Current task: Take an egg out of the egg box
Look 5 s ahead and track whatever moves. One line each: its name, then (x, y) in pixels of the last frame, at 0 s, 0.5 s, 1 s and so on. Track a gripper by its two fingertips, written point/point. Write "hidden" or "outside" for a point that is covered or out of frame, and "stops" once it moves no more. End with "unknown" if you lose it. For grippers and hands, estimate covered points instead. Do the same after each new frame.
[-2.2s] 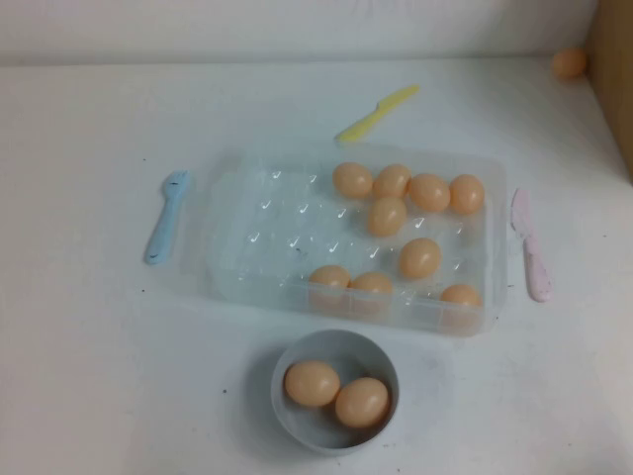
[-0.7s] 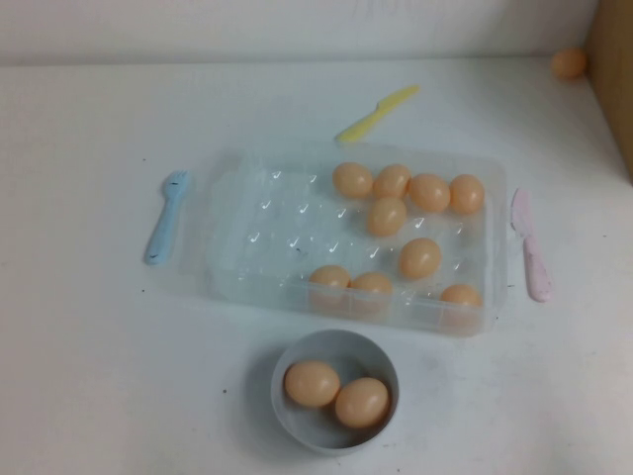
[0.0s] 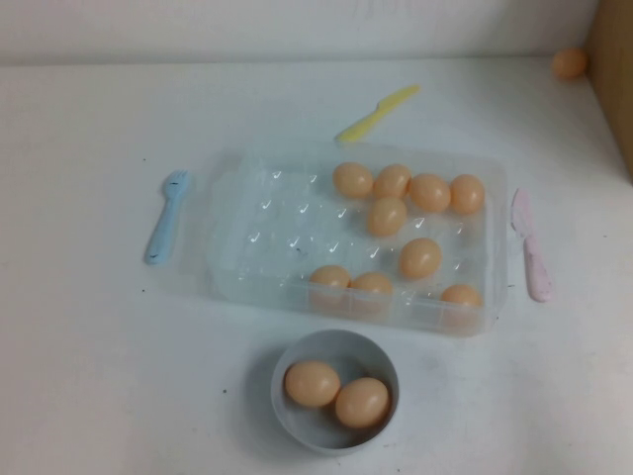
brown egg: (419, 258) (419, 258) (419, 258) (419, 258) (419, 258) (419, 258) (419, 258) (419, 258) (417, 249) (402, 218) (364, 295)
robot's right gripper: outside outside outside (583, 219)/(583, 219) (457, 205)/(461, 203) (412, 253)/(447, 236) (403, 260)/(438, 244) (399, 266)/(434, 251) (401, 268)/(432, 254) (386, 204)/(419, 190) (345, 314)/(377, 286)

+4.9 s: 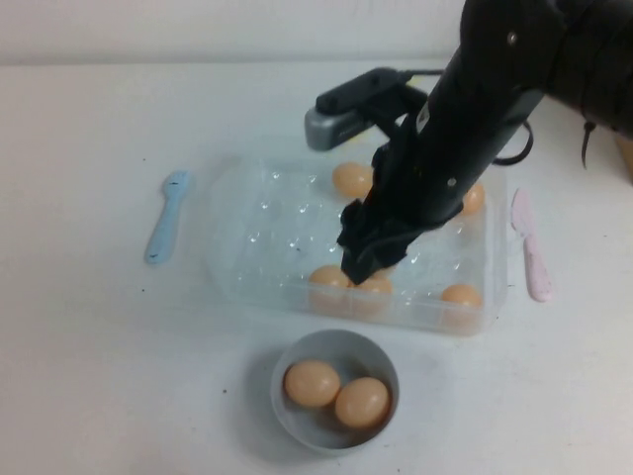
brown egg: (374, 256) (352, 353) (347, 365) (333, 367) (323, 369) stops
brown egg: (312, 383) (312, 384) (311, 385) (307, 399) (305, 409) stops
robot's right gripper: (356, 266)/(390, 242) (334, 375)/(363, 343) (327, 384)/(361, 345) (334, 358)/(358, 332) (366, 227)/(366, 227) (502, 293)/(502, 293) (521, 265)/(521, 265) (571, 281)/(571, 281) outside outside outside

